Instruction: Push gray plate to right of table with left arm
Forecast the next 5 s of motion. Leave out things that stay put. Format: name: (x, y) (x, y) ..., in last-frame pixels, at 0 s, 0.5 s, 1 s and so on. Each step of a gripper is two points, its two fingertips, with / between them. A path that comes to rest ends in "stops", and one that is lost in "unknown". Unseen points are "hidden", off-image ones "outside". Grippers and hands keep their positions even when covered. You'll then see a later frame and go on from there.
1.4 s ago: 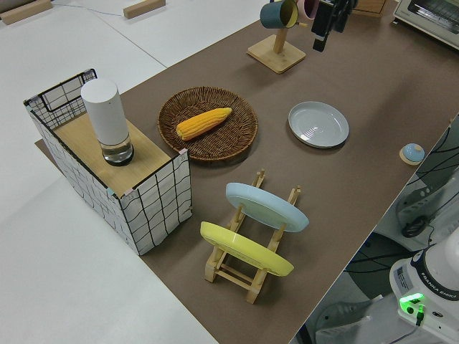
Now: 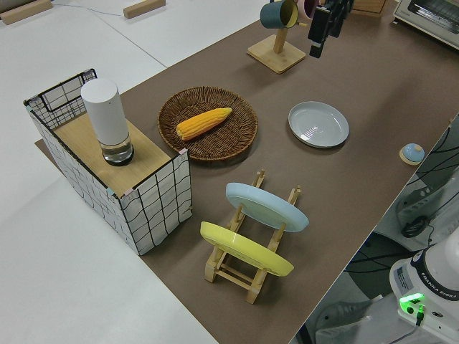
gray plate: (318, 125) (318, 125) (318, 125) (318, 125) (318, 125) (322, 121) (334, 109) (346, 98) (357, 88) (366, 82) (372, 77)
black robot gripper: (314, 57)/(334, 37) (302, 98)/(320, 77) (298, 134)/(314, 111) (300, 144)/(312, 126) (304, 144)/(311, 133) (312, 140)/(315, 135) (326, 128)/(329, 124) (339, 117)/(343, 113) (351, 107)/(355, 103) (360, 100)/(364, 97) (361, 93)/(366, 88)

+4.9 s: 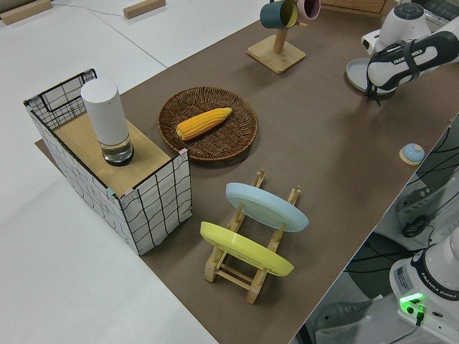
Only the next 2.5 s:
black robot gripper: (366, 95)/(370, 92) (348, 87)/(356, 78) (329, 80)/(342, 64) (311, 71)/(329, 51) (311, 58)/(329, 36) (311, 45)/(330, 23)

